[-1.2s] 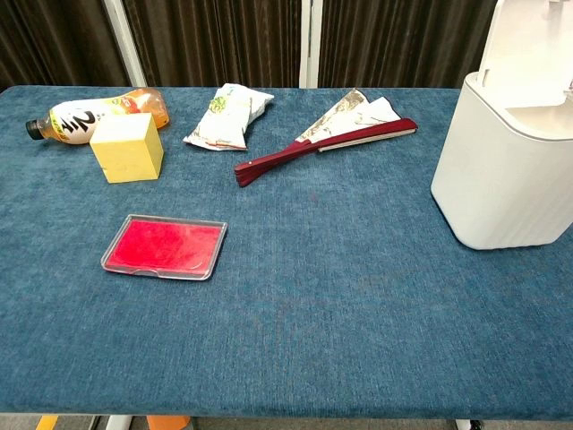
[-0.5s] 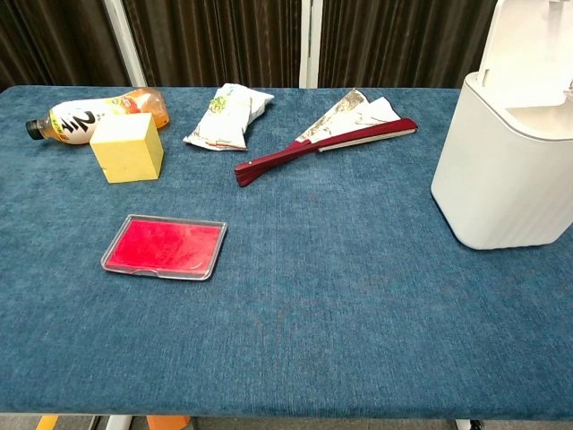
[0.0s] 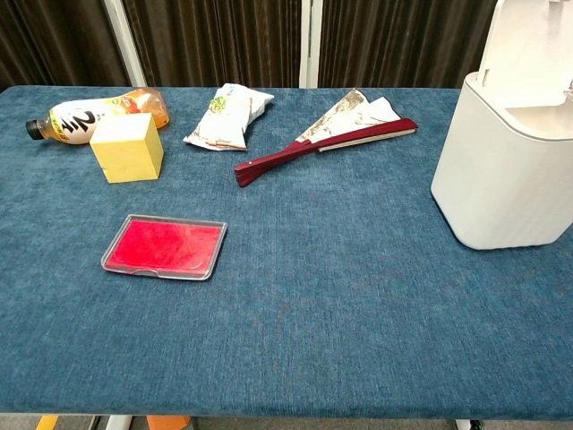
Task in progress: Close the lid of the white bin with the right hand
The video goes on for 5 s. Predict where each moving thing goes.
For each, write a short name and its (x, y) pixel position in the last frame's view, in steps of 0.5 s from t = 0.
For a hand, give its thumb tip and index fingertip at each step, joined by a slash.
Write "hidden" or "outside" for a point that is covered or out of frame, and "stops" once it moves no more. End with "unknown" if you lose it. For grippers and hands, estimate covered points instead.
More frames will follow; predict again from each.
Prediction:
white bin lid: (532, 52) (532, 52) (532, 52) (532, 52) (534, 53) (537, 64) (533, 91) (534, 102) stops
black robot hand: outside outside outside outside outside (537, 37)/(560, 34) (552, 78)/(569, 87) (547, 106)/(568, 108) (544, 112)/(566, 107) (547, 114)/(567, 107) outside

